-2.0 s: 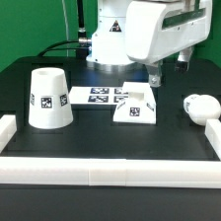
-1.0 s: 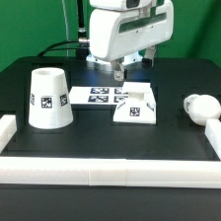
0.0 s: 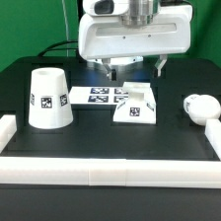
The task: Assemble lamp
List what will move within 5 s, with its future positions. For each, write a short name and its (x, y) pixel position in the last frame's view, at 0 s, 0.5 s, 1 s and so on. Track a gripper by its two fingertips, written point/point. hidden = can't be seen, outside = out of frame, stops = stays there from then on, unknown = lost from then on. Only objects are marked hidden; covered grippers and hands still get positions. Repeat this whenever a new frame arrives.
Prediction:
white square lamp base: (135, 105) (135, 105) (135, 105) (135, 105) (136, 105) (146, 111) (169, 127) (184, 140) (195, 146) (196, 147) (196, 147)
gripper: (116, 80)/(152, 77) (120, 81)/(156, 81) (119, 89)/(153, 89) (121, 92)/(150, 92) (123, 92)/(149, 92) (128, 97)/(155, 96) (151, 111)/(181, 109) (170, 129)/(204, 126) (178, 135)/(214, 132) (173, 134)/(219, 131) (176, 98)/(217, 96)

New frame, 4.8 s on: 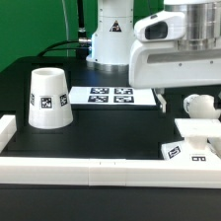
white light bulb: (203, 109) (203, 109) (203, 109) (203, 109) (203, 109) (203, 109) (203, 109) (203, 109) (201, 109) (200, 93) (198, 77)
gripper: (171, 111)/(214, 108) (188, 90)/outside (190, 90)/outside (190, 91)/outside (188, 90)/outside (186, 95)/outside (184, 107)/(219, 106) (183, 116)/(218, 114) (187, 115)/(215, 114) (184, 77)/(214, 72) (185, 77)/(215, 72)

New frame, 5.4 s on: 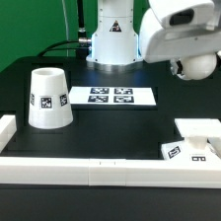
white light bulb: (197, 64) (193, 59) (192, 58) (195, 59) (195, 61) (203, 66) (206, 75) (204, 86) (204, 93) (202, 97) (201, 97)
gripper: (180, 72)/(212, 66) (176, 68)/(209, 63) (176, 60)/(212, 56) (172, 61)/(209, 58) (178, 55)/(217, 54) (184, 59)/outside (189, 72)/outside (188, 81)/outside (187, 89)/outside (186, 91)/outside (183, 81)/outside

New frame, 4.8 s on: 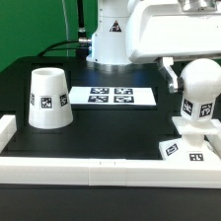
gripper: (183, 90)/outside (183, 67)/outside (183, 70)/outside (186, 74)/outside (181, 75)/outside (184, 82)/outside (183, 92)/outside (189, 91)/outside (184, 90)/outside (181, 87)/outside (182, 87)/(219, 90)

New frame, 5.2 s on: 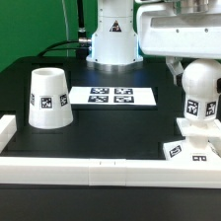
gripper: (186, 86)/(219, 91) (198, 86)/(218, 94) (192, 85)/outside (182, 87)/outside (184, 91)/outside (184, 93)/outside (192, 94)/outside (202, 95)/(217, 82) (205, 97)/(207, 83) (202, 97)/(205, 85) (192, 96)/(215, 87)

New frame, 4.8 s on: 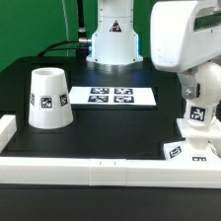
gripper: (194, 96)/(211, 86) (186, 95)/(219, 88) (179, 92)/(219, 88) (177, 90)/outside (185, 90)/outside (196, 91)/outside (200, 91)/outside (186, 89)/outside (180, 90)/outside (180, 90)/outside (181, 93)/outside

